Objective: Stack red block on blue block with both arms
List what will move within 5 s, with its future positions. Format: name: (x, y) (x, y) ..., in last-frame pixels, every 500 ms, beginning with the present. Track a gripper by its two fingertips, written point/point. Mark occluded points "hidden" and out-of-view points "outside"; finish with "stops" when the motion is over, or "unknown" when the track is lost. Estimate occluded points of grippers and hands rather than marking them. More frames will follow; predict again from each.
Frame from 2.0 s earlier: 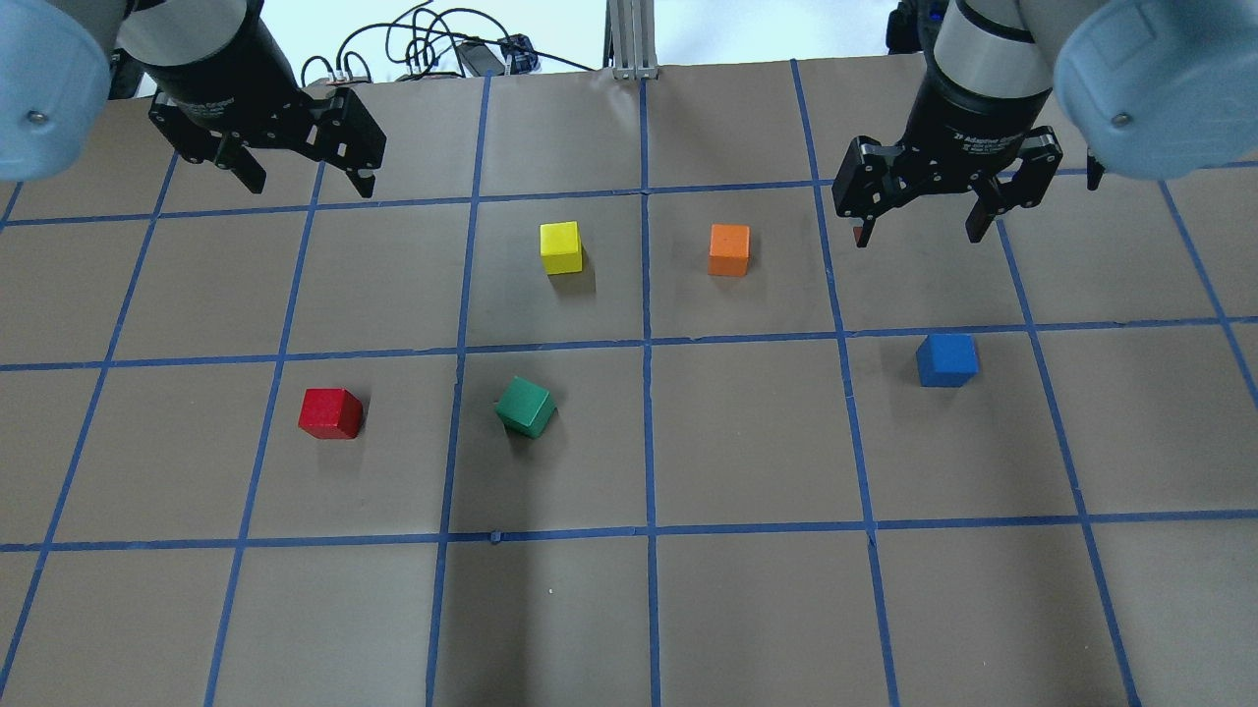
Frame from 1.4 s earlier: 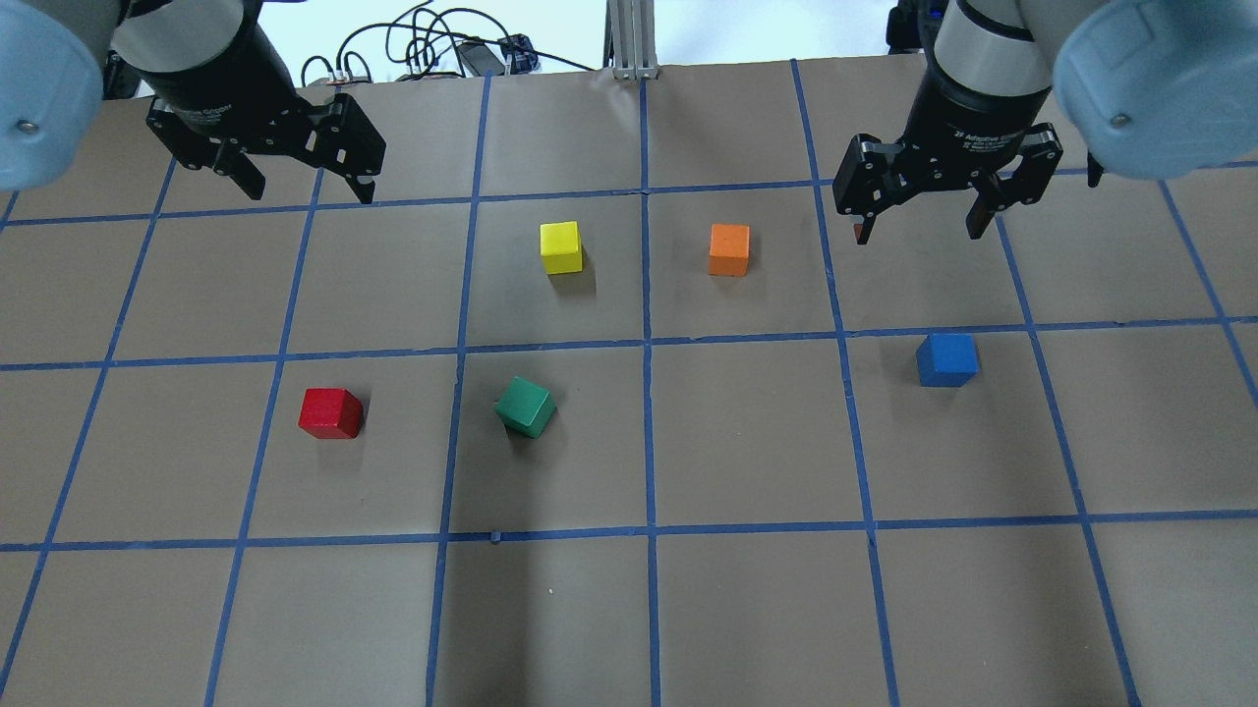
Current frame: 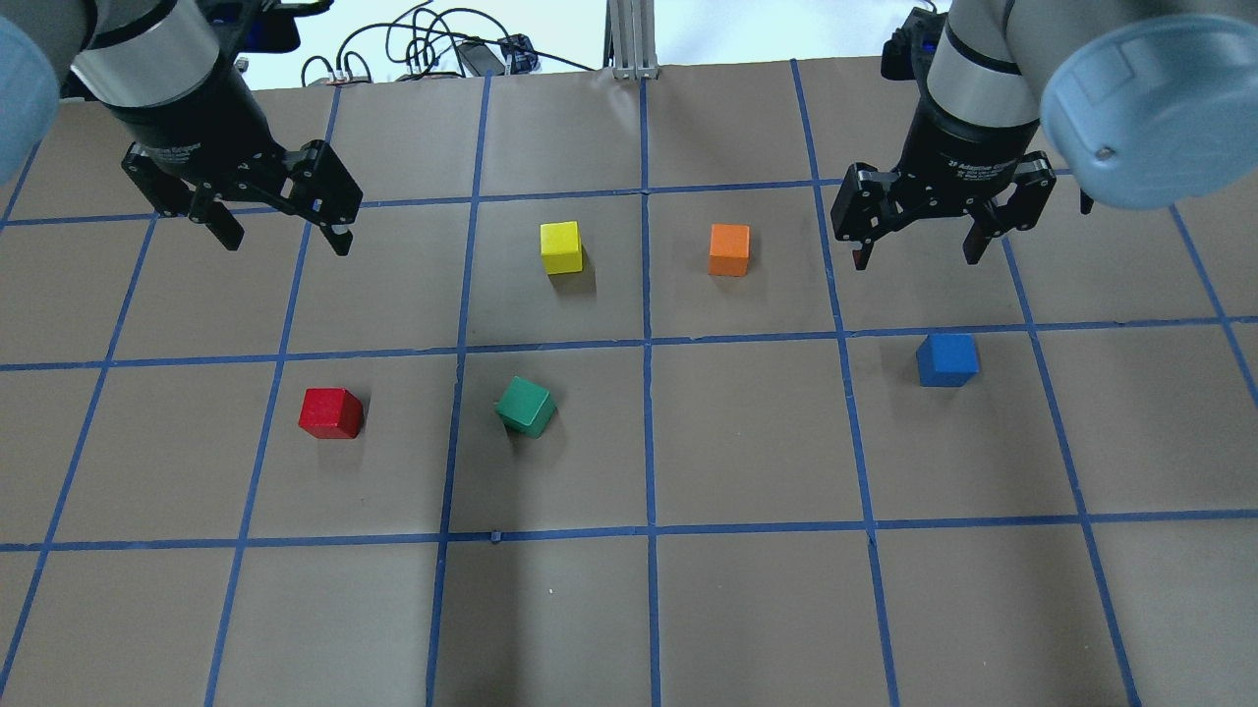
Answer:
red block: (330, 412) (330, 412) (330, 412) (330, 412) (330, 412) (315, 392) (379, 345) (483, 312) (589, 323) (637, 336) (645, 330)
robot's left gripper: (242, 245)/(342, 249) (218, 335)/(302, 333) (267, 408)/(339, 409) (290, 415)/(355, 422) (300, 419)/(359, 422) (300, 399)/(340, 402) (344, 347)/(387, 350) (465, 313)/(509, 312) (582, 320)/(624, 318) (615, 346)/(655, 345) (622, 334)/(665, 334)

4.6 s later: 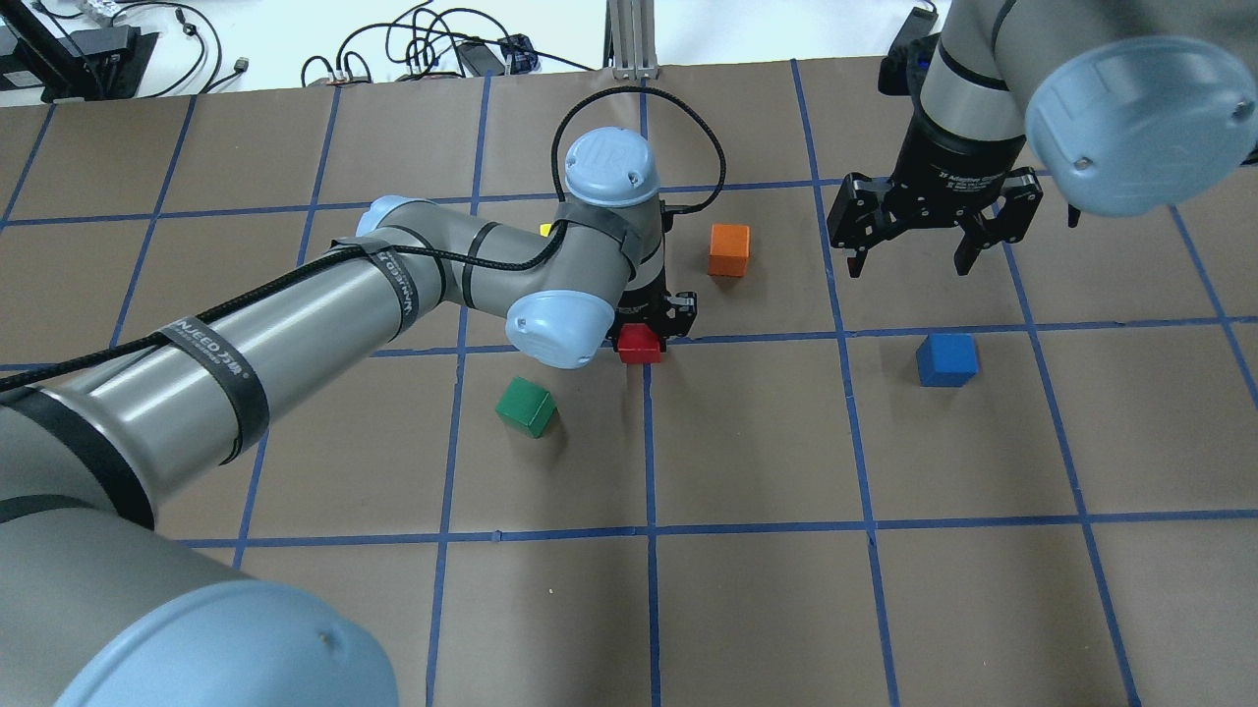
red block: (641, 338) (646, 329) (647, 328) (647, 328) (647, 328) (647, 328) (647, 328) (646, 328) (645, 330) (667, 289) (749, 261)
robot's left gripper: (618, 344)/(658, 344) (617, 331)/(665, 330) (520, 284)/(593, 285) (369, 233)/(450, 234) (290, 202)/(384, 204) (268, 162)/(365, 163) (248, 175)/(350, 179) (246, 175)/(349, 179) (246, 190)/(349, 195) (244, 209)/(347, 214) (247, 211)/(349, 216)
robot's right gripper: (857, 269)/(955, 267) (862, 266)/(961, 264) (852, 257)/(949, 254) (761, 233)/(845, 230) (665, 250)/(740, 250) (619, 290)/(689, 291) (608, 314)/(677, 317) (612, 327)/(679, 329) (623, 332)/(669, 333) (642, 296)/(683, 298) (775, 231)/(822, 235)

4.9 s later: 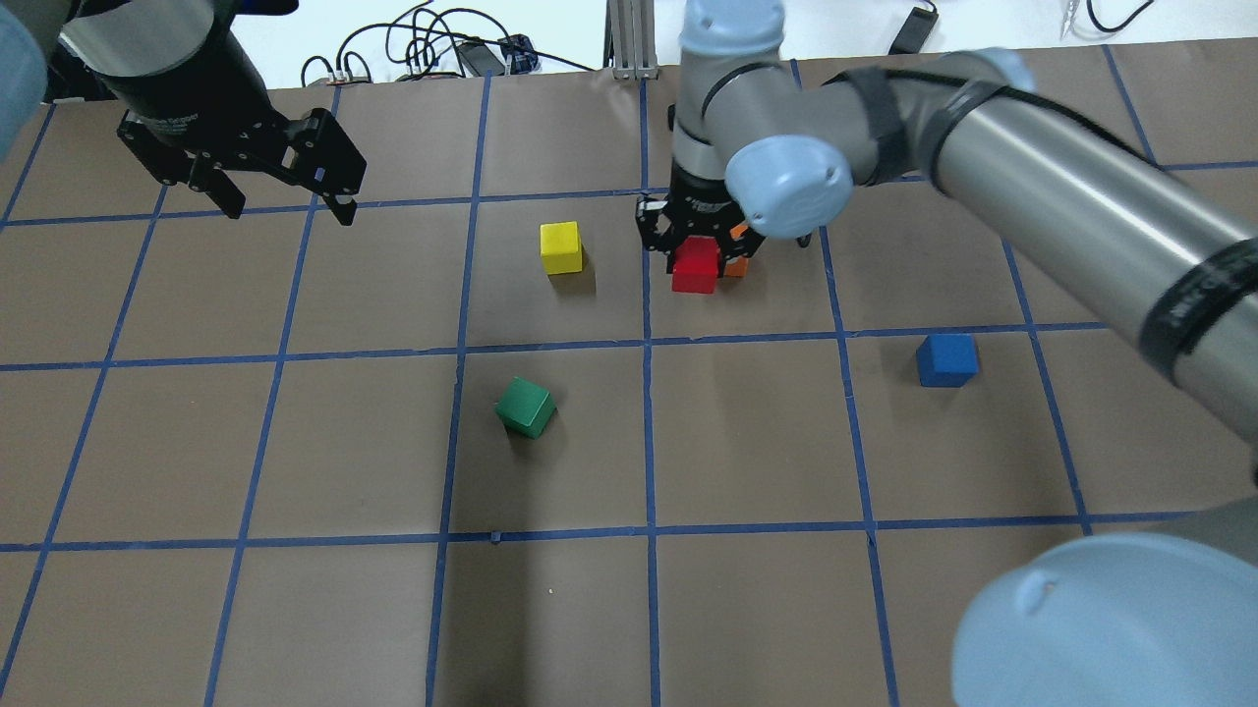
red block: (696, 265) (882, 251) (954, 291) (969, 315) (969, 331) (970, 341) stops
robot's right gripper: (730, 241)/(776, 245) (870, 245)/(920, 247) (940, 296)/(989, 296) (946, 321)/(992, 320) (944, 338)/(990, 337) (951, 342)/(997, 341) (951, 344)/(997, 343) (950, 345)/(996, 344) (947, 345)/(1000, 343) (950, 326)/(1016, 324) (974, 256)/(1068, 252)

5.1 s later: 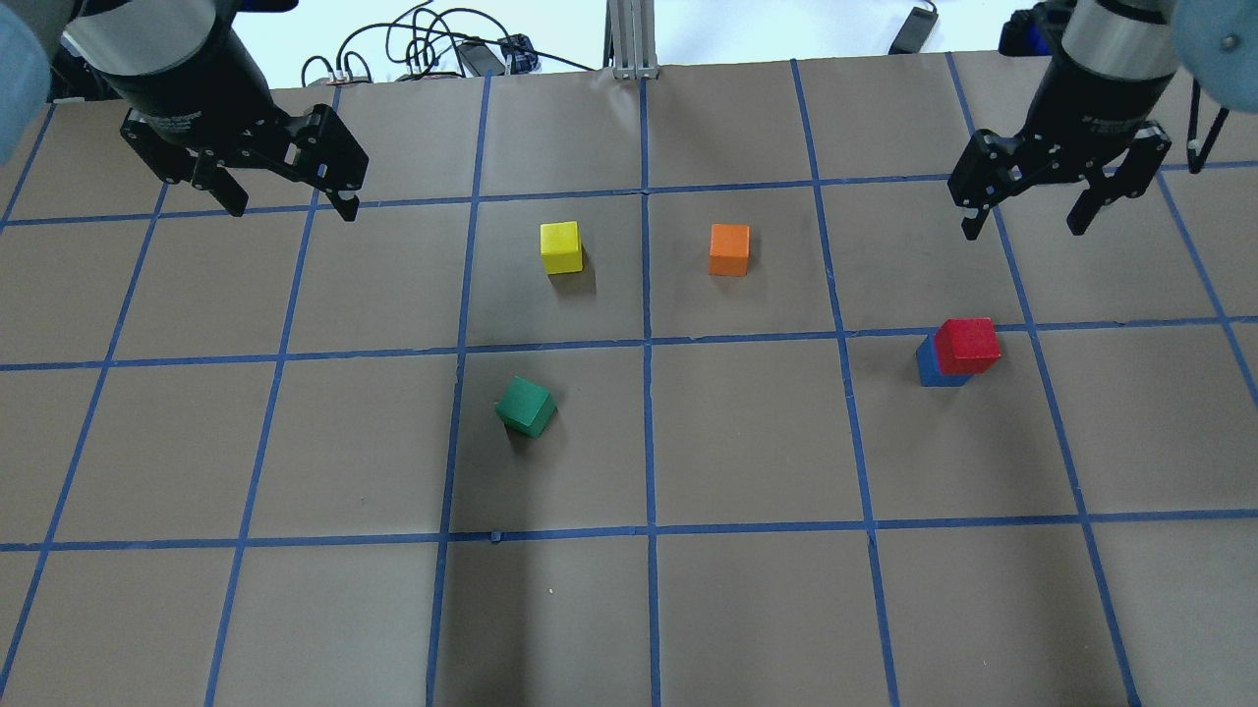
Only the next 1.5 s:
robot's right gripper: (969, 233)/(1067, 229) (901, 231)/(1002, 221) (879, 260)/(982, 247) (877, 265)/(980, 251)

